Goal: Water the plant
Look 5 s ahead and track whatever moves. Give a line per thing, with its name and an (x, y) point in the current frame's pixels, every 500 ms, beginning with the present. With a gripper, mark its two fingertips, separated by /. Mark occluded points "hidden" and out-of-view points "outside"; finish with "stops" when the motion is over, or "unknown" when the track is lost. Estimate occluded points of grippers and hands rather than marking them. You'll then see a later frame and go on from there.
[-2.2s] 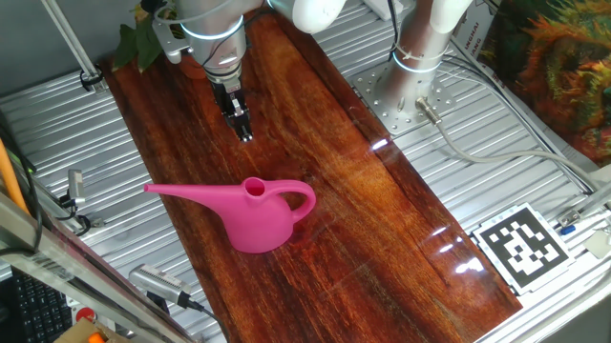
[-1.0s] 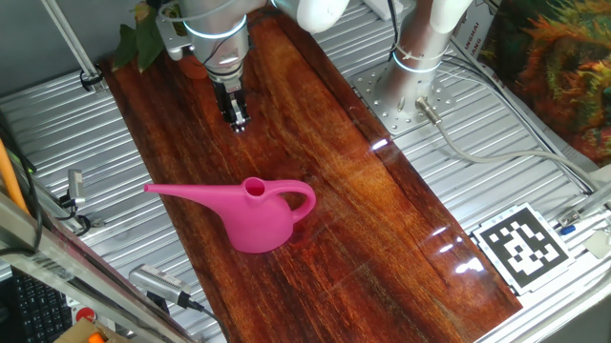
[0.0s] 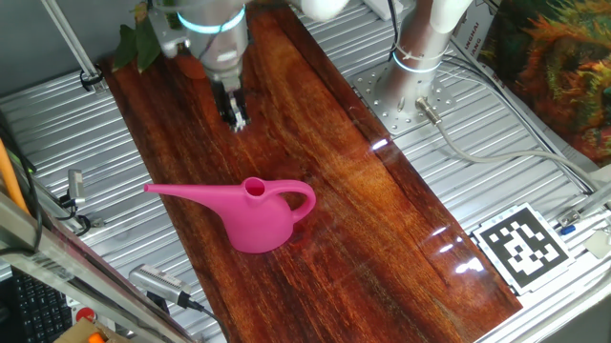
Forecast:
black two-finger gripper: (240, 131)/(232, 116) (236, 137)/(228, 122) (238, 137)/(230, 122) (238, 138)/(230, 123) (236, 140)/(228, 124) (236, 140)/(229, 124) (239, 138)/(229, 124) (244, 136)/(228, 123) (261, 134)/(243, 122) (275, 160)/(259, 144) (284, 187)/(270, 169)

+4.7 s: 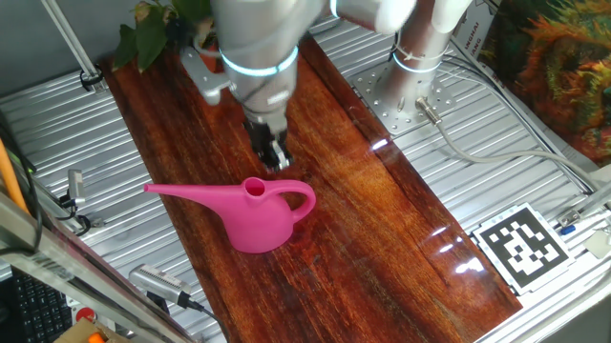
black two-finger gripper: (281, 170)/(265, 153) (285, 193)/(272, 175) (285, 194)/(273, 176) (286, 202)/(278, 188) (289, 215)/(286, 210) (289, 227)/(287, 221) (290, 227)/(287, 221) (289, 226)/(285, 219) (285, 225)/(278, 212) (281, 218)/(268, 201) (280, 209)/(268, 193)

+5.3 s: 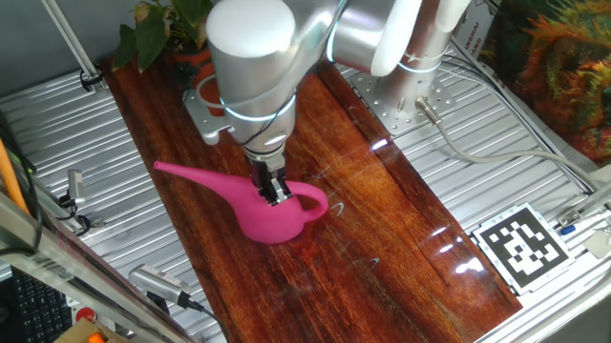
pink watering can: (262, 204) (261, 201) (257, 191) (247, 184) (241, 172) (235, 159) (232, 155) stops
black two-finger gripper: (279, 204)/(267, 189) (279, 197)/(266, 182) (273, 183)/(262, 170) (259, 175)/(247, 161) (252, 161)/(241, 148) (246, 148)/(235, 136) (242, 142)/(231, 131) (240, 143)/(230, 131) (239, 142)/(230, 131) (238, 139)/(231, 130) (237, 135)/(232, 128)

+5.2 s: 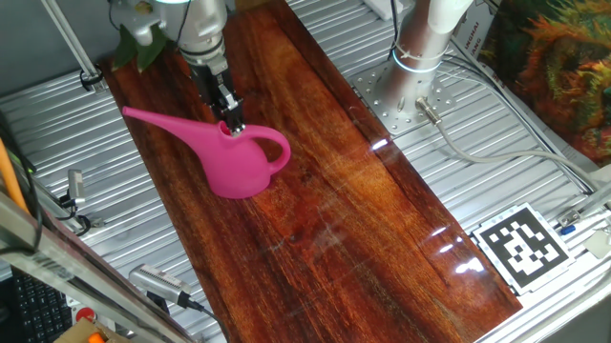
black two-finger gripper: (237, 133)/(232, 128) (240, 140)/(235, 132) (242, 143)/(236, 135) (243, 146)/(238, 138) (244, 148)/(238, 140) (242, 148)/(237, 141) (240, 148)/(236, 142) (237, 146)/(234, 140) (234, 141)/(229, 130) (235, 138)/(229, 127) (239, 148)/(236, 142)

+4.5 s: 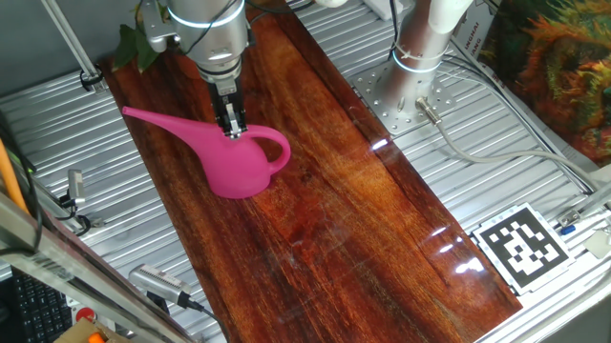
pink watering can: (229, 157) (229, 157) (229, 157) (229, 157) (231, 157) (233, 157) (235, 157) (238, 157) (237, 152) (233, 145) (230, 138)
black two-finger gripper: (235, 138)/(229, 127) (239, 148)/(236, 142) (239, 153)/(236, 148) (241, 157)/(238, 151) (240, 153)/(237, 145) (239, 150)/(236, 140) (239, 146)/(235, 136) (242, 143)/(238, 133) (241, 137)/(236, 127) (237, 129)/(232, 119) (233, 121)/(229, 111)

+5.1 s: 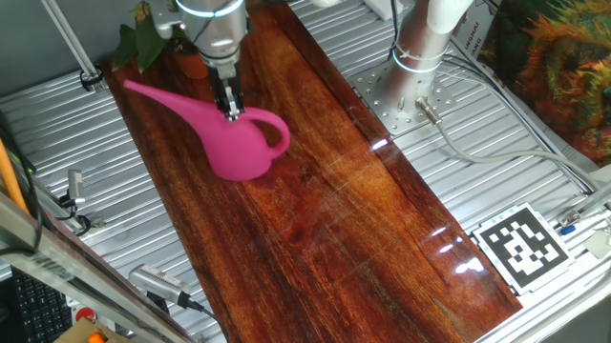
pink watering can: (229, 137) (227, 123) (226, 125) (223, 118) (220, 111) (215, 101) stops
black two-finger gripper: (233, 120)/(228, 111) (231, 107)/(225, 97) (230, 107)/(224, 97) (227, 99)/(222, 90) (224, 92)/(219, 84) (220, 80)/(214, 72) (218, 74)/(212, 67) (218, 74)/(212, 67) (218, 60)/(207, 50) (217, 63)/(208, 51) (218, 66)/(209, 53)

